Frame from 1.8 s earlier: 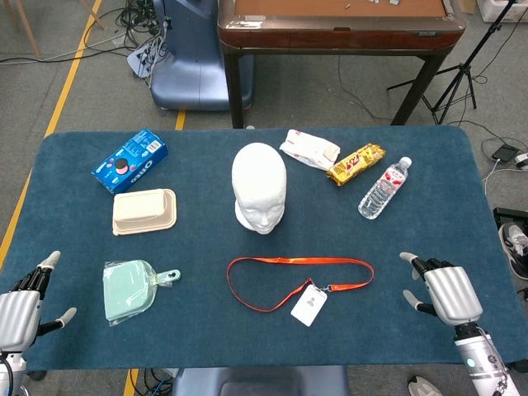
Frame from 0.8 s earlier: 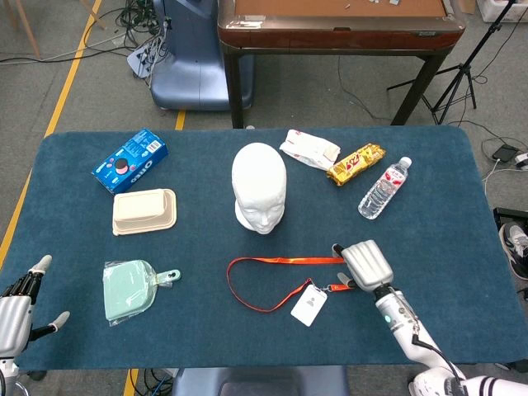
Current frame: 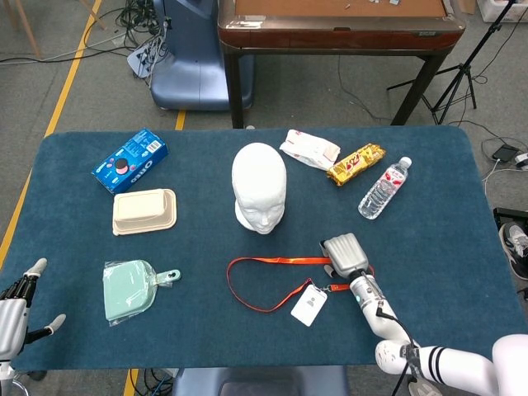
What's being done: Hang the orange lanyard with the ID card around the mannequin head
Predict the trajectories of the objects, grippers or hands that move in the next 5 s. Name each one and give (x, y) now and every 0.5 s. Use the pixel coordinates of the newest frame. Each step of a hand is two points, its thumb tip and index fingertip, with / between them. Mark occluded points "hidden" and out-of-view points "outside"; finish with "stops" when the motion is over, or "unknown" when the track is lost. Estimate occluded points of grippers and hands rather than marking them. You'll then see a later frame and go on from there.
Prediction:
orange lanyard with ID card: (301, 287) (301, 287) (304, 287) (312, 287) stops
left robot hand: (64, 315)/(45, 260) (64, 316)/(44, 260) (64, 315)/(44, 260) (68, 312)/(51, 257) (87, 300)/(80, 250) (138, 284)/(142, 248) (201, 284)/(200, 253) (235, 288)/(241, 270) (244, 286)/(256, 279) (248, 287)/(260, 282) (252, 290)/(262, 285)
right robot hand: (326, 266)/(324, 253) (326, 265)/(325, 256) (336, 263)/(336, 257) (358, 262)/(358, 253) (364, 266)/(362, 234) (369, 264)/(367, 211) (382, 260)/(384, 205) (391, 260)/(395, 204) (395, 261)/(401, 205) (397, 262)/(404, 206) (399, 262)/(406, 206)

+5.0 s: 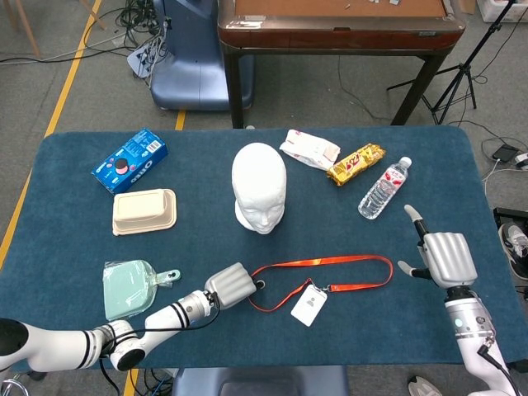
orange lanyard with ID card: (316, 287) (313, 286) (308, 285) (304, 285) stops
left robot hand: (252, 290)/(262, 285) (239, 282)/(248, 276) (219, 282)/(235, 265) (215, 284)/(232, 253) (230, 282)/(240, 248) (234, 271)/(240, 250) (233, 267)/(238, 252) (234, 263)/(238, 255) (236, 261)/(239, 255) (233, 261)/(235, 255) (230, 262)/(232, 256)
right robot hand: (399, 262)/(406, 206) (398, 263)/(405, 207) (396, 265)/(403, 208) (395, 266)/(401, 209) (397, 268)/(403, 211) (399, 268)/(406, 211) (400, 268)/(407, 211) (402, 268)/(410, 211) (401, 269)/(407, 213) (378, 271)/(379, 229) (350, 271)/(348, 244)

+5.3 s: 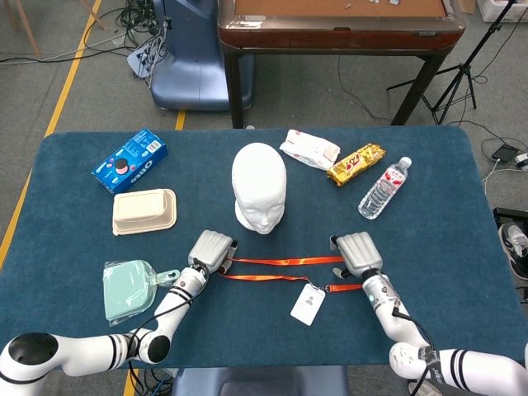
orange lanyard with ID card: (302, 285) (301, 286) (300, 286) (300, 287) (300, 287) (299, 287) (297, 285) (285, 275) (254, 246) (251, 222) (257, 212)
left robot hand: (229, 262)/(232, 256) (229, 262)/(230, 257) (228, 262)/(230, 257) (228, 262)/(229, 257) (227, 263)/(229, 258) (227, 262)/(228, 258) (227, 259)/(227, 255) (222, 238)/(221, 234) (200, 192)/(199, 188) (197, 169)/(196, 164) (211, 154)/(210, 150)
right robot hand: (334, 270)/(332, 247) (327, 271)/(325, 254) (327, 271)/(326, 257) (326, 271)/(326, 258) (326, 270)/(327, 262) (323, 269)/(325, 262) (317, 265)/(320, 259) (305, 248)/(310, 244) (300, 216)/(305, 213) (306, 192)/(311, 188) (312, 177)/(317, 173)

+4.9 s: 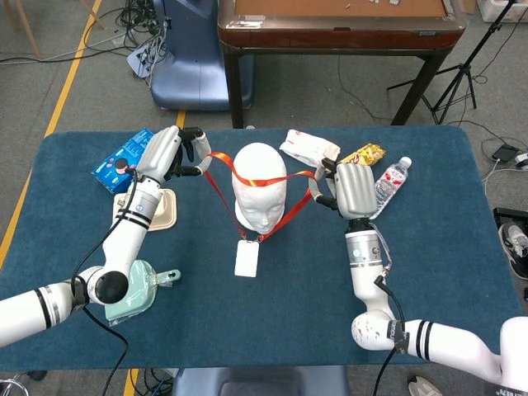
orange lanyard with ID card: (256, 215) (260, 207) (263, 202) (264, 206) (263, 216) (264, 212) stops
left robot hand: (210, 158)/(208, 153) (216, 144)/(214, 140) (218, 140)/(216, 134) (220, 137)/(212, 117) (211, 139)/(189, 96) (172, 169)/(156, 113) (140, 208)/(133, 152) (129, 250)/(137, 215) (170, 266)/(185, 238) (206, 270)/(228, 242) (229, 269)/(252, 242)
right robot hand: (311, 181)/(316, 177) (314, 165)/(319, 163) (319, 157)/(324, 154) (314, 160)/(325, 140) (312, 175)/(330, 122) (328, 199)/(338, 147) (355, 225)/(359, 178) (392, 252)/(394, 209) (401, 261)/(402, 219) (400, 275)/(398, 233) (397, 282)/(393, 241)

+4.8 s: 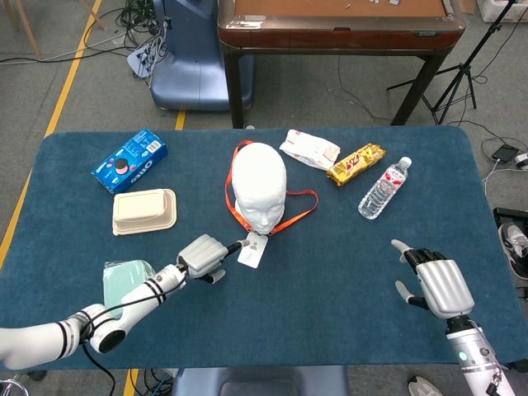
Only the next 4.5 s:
orange lanyard with ID card: (265, 210) (265, 210) (265, 211) (264, 215) (261, 234) (259, 246) stops
left robot hand: (224, 272)/(249, 243) (237, 262)/(259, 240) (237, 265)/(260, 243) (235, 271)/(259, 249) (218, 277)/(241, 256) (205, 285)/(227, 266) (206, 296)/(228, 278) (211, 302)/(235, 285) (179, 287)/(199, 257) (115, 273)/(111, 231)
right robot hand: (397, 282)/(393, 241) (396, 281)/(393, 240) (396, 282)/(393, 241) (395, 283)/(393, 242) (395, 284)/(392, 242) (394, 283)/(392, 242) (395, 283)/(392, 242) (397, 283)/(395, 241) (409, 280)/(411, 234) (419, 278)/(425, 228)

